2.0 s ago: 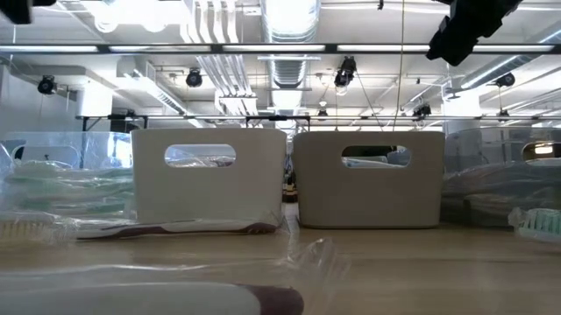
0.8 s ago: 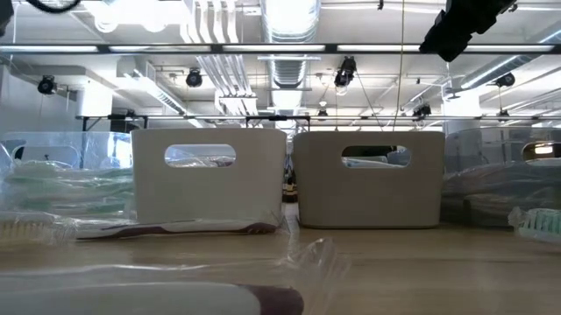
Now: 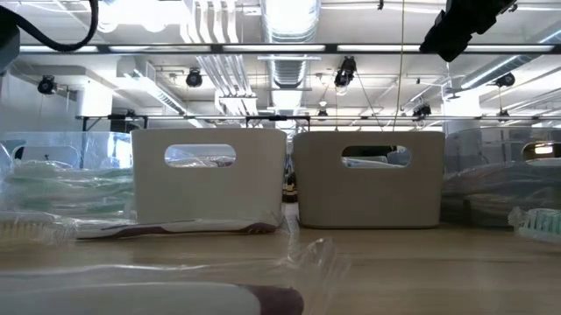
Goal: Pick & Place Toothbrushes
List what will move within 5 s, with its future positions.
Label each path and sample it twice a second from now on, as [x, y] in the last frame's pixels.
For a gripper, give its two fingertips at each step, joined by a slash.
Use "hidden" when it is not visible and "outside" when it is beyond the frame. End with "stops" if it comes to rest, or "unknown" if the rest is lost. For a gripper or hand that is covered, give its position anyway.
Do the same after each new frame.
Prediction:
orange and white wrapped toothbrush: [18, 233] [18, 233] [16, 208] [21, 71] [17, 40] hidden [252, 18] [300, 9] [318, 17] hidden hidden
maroon-tipped wrapped toothbrush: [140, 297] [140, 297] [157, 295] stops
robot's left gripper: outside outside outside outside outside outside outside outside [310, 8]/[310, 8] [286, 41]/[286, 41] outside
robot's right gripper: [422, 50]/[421, 50] [421, 50]/[421, 50] [421, 50]/[421, 50] [421, 50]/[421, 51] [421, 51]/[421, 51] [422, 51]/[421, 51] [419, 51]/[419, 51] [396, 42]/[396, 42] [388, 6]/[388, 6] outside outside

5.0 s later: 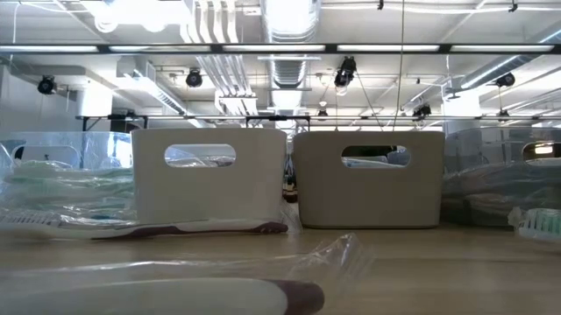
orange and white wrapped toothbrush: hidden hidden hidden [274, 36] [272, 25] [271, 16] [271, 13] [271, 11] [278, 9] [280, 6] [273, 3]
robot's left gripper: outside outside [264, 55]/[264, 55] [251, 30]/[251, 30] [256, 31]/[256, 31] [262, 14]/[262, 14] [265, 7]/[265, 7] [265, 8]/[265, 7] [273, 3]/[273, 3] outside outside

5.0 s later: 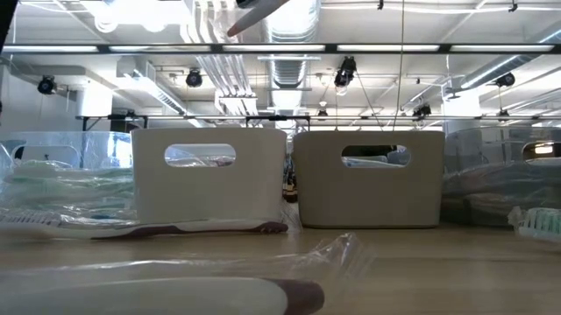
orange and white wrapped toothbrush: [273, 3] [378, 39] [421, 29] [473, 75] [481, 114] [482, 129] [483, 137] [486, 148] [493, 161] [498, 166] [498, 166]
robot's left gripper: outside [239, 40]/[235, 27] [231, 80]/[230, 78] [240, 73]/[239, 64] [250, 48]/[249, 36] stops
robot's right gripper: outside [393, 19]/[393, 19] outside [527, 42]/[527, 42] [523, 99]/[523, 99] [515, 118]/[515, 118] [510, 127]/[511, 127] [511, 143]/[513, 143] [516, 139]/[526, 142] [549, 119]/[557, 121] outside

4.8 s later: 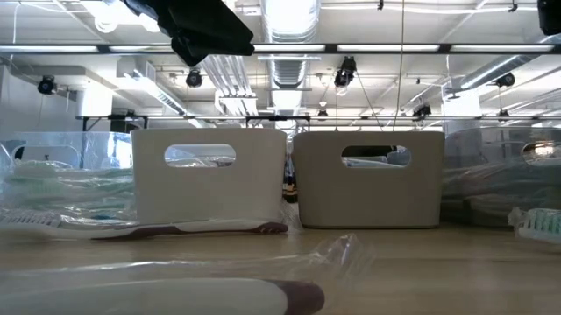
orange and white wrapped toothbrush: [498, 166] [498, 166] [498, 166] [498, 166] [500, 165] [507, 156] [513, 157] [509, 166] [504, 172] stops
robot's left gripper: [250, 49]/[250, 36] [250, 49]/[250, 37] [250, 49]/[250, 37] [250, 49]/[250, 37] [250, 49]/[250, 37] [250, 49]/[249, 38] [248, 52]/[247, 41] [248, 53]/[247, 41] [248, 53]/[247, 42] [248, 53]/[247, 41] [189, 91]/[177, 82]
robot's right gripper: outside outside outside outside outside outside outside outside outside outside outside/[468, 18]

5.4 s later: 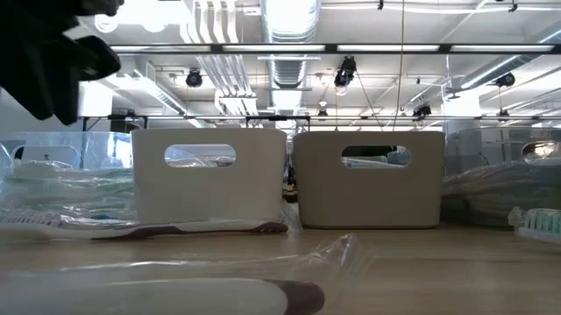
purple-striped wrapped toothbrush: [143, 230] [143, 230] [143, 230] [143, 230] [143, 230] [143, 230] [143, 230] [143, 230] [143, 230] [139, 232] [132, 235]
robot's left gripper: [77, 116]/[56, 110] [32, 128]/[10, 127] outside outside outside outside outside outside outside outside outside

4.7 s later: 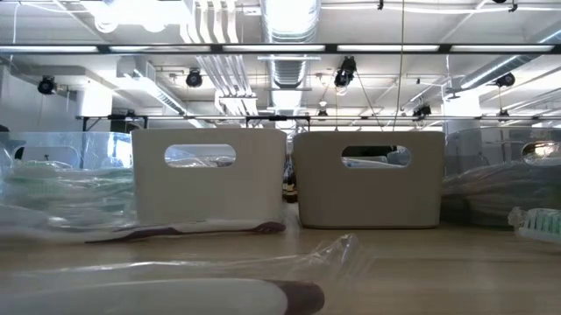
purple-striped wrapped toothbrush: [137, 233] [129, 236] [124, 238] stops
robot's left gripper: outside outside outside [203, 8]/[203, 6] outside outside outside outside outside outside [268, 8]/[274, 6]
robot's right gripper: outside outside outside outside/[420, 13] outside/[371, 3] outside outside outside outside outside outside

